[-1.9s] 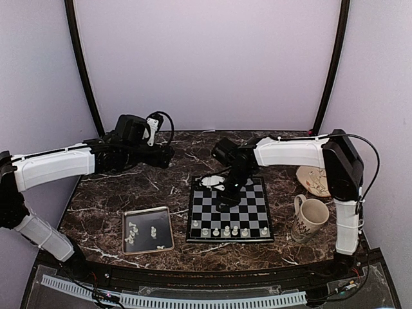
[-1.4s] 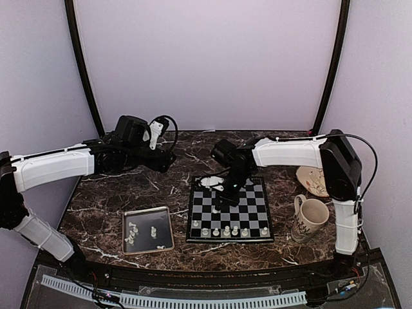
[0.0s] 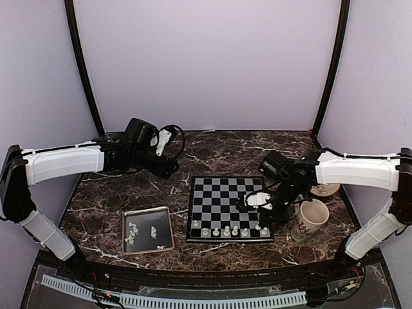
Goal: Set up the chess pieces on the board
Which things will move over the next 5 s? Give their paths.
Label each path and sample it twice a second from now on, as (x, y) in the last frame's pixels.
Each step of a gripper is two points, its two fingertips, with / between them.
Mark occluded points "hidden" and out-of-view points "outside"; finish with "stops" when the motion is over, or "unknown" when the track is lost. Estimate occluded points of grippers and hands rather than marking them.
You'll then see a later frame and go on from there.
robot's left gripper: (162, 158)/(178, 167) (162, 158)/(178, 167) (162, 158)/(178, 167) (162, 159)/(178, 169) (162, 159)/(178, 169) (161, 160)/(179, 171) (157, 175)/(172, 181) (136, 212)/(150, 216) (148, 225)/(158, 231) (150, 225)/(156, 228) (154, 223)/(156, 224)
robot's right gripper: (261, 225)/(261, 223) (258, 229)/(258, 227) (258, 229)/(258, 228) (257, 231)/(257, 228) (258, 232)/(257, 227) (259, 226)/(259, 221) (263, 203)/(264, 198) (266, 197)/(267, 192) stops

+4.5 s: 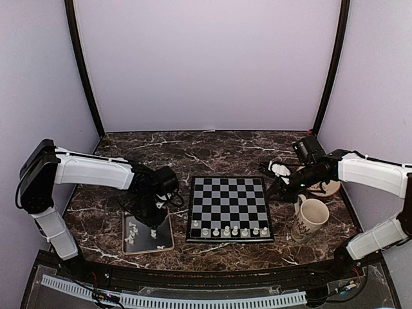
robot's left gripper: (151, 225)/(156, 228) (154, 223)/(157, 224) (152, 223)/(157, 226) (152, 226)/(154, 227) (173, 208)/(175, 209) (204, 211)/(205, 213) (211, 217)/(212, 219) (207, 219)/(208, 221) (206, 221)/(208, 224) (205, 219)/(208, 225) (201, 204)/(205, 212)

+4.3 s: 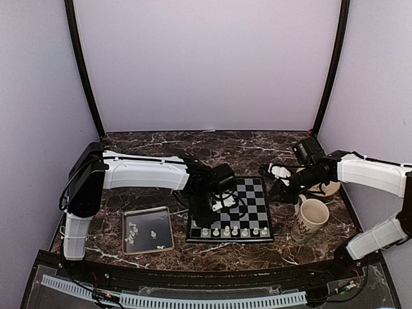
robot's left gripper: (205, 220)/(208, 226) (207, 213)/(210, 220) (156, 209)/(163, 215) (145, 223)/(153, 229) (150, 228)/(156, 232) (151, 231)/(153, 232) (175, 209)/(177, 210) (202, 206)/(204, 207) (213, 214)/(215, 215) (213, 220)/(215, 221) (215, 223)/(217, 225)

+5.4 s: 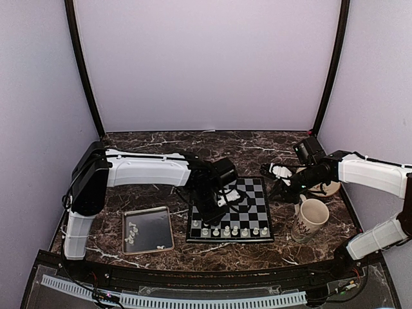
white pawn: (131, 241) (131, 241) (131, 241) (131, 241) (131, 241) (131, 241) (136, 241) (159, 225) (194, 210) (212, 214) (223, 224)
robot's left gripper: (214, 221)/(217, 225) (214, 218)/(217, 224) (174, 205)/(181, 209) (129, 229)/(136, 232) (125, 235)/(131, 238) (129, 238)/(134, 240) (135, 239)/(138, 240) (161, 221)/(163, 222) (199, 208)/(200, 209) (216, 211)/(217, 213) (224, 223)/(225, 224)

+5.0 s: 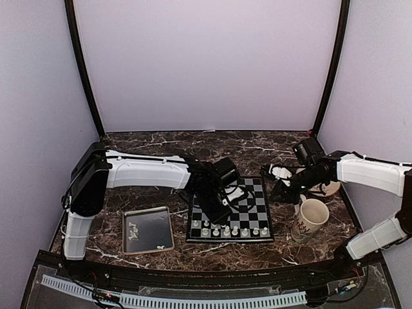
white pawn: (161, 247) (161, 247) (161, 247) (161, 247) (161, 247) (161, 247) (165, 246) (170, 243) stops
white chess piece: (133, 238) (133, 238) (133, 238) (133, 238) (133, 238) (133, 238) (136, 241) (141, 245) (142, 247) stops
robot's left gripper: (224, 223)/(225, 224) (225, 222)/(227, 225) (227, 216)/(231, 220) (175, 193)/(183, 196) (131, 212)/(138, 214) (128, 217)/(136, 219) (127, 224)/(136, 227) (138, 227)/(146, 229) (146, 224)/(154, 226) (148, 219)/(157, 224) (148, 223)/(155, 230)

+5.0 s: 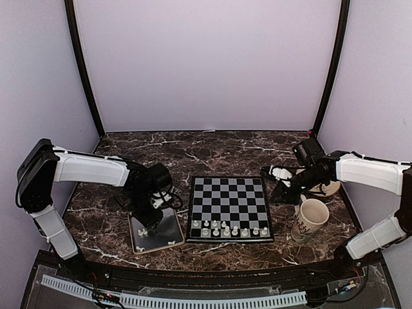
white pawn: hidden hidden hidden hidden (218, 183) (226, 182) hidden hidden hidden hidden (247, 206)
robot's left gripper: (148, 223)/(155, 230) (145, 227)/(150, 231) (147, 228)/(149, 230) (166, 214)/(169, 216) (216, 186)/(218, 188) (224, 184)/(226, 186) (225, 185)/(227, 187) (224, 185)/(227, 186) (223, 184)/(227, 187) (206, 189)/(214, 196) (198, 187)/(207, 193)
robot's right gripper: (271, 200)/(273, 195) (271, 200)/(273, 195) (271, 200)/(273, 195) (264, 178)/(266, 173) (240, 170)/(241, 168) (227, 179)/(227, 177) (225, 181)/(226, 180) (225, 181)/(226, 181) (226, 182)/(226, 182) (239, 195)/(239, 195) (248, 213)/(248, 212)

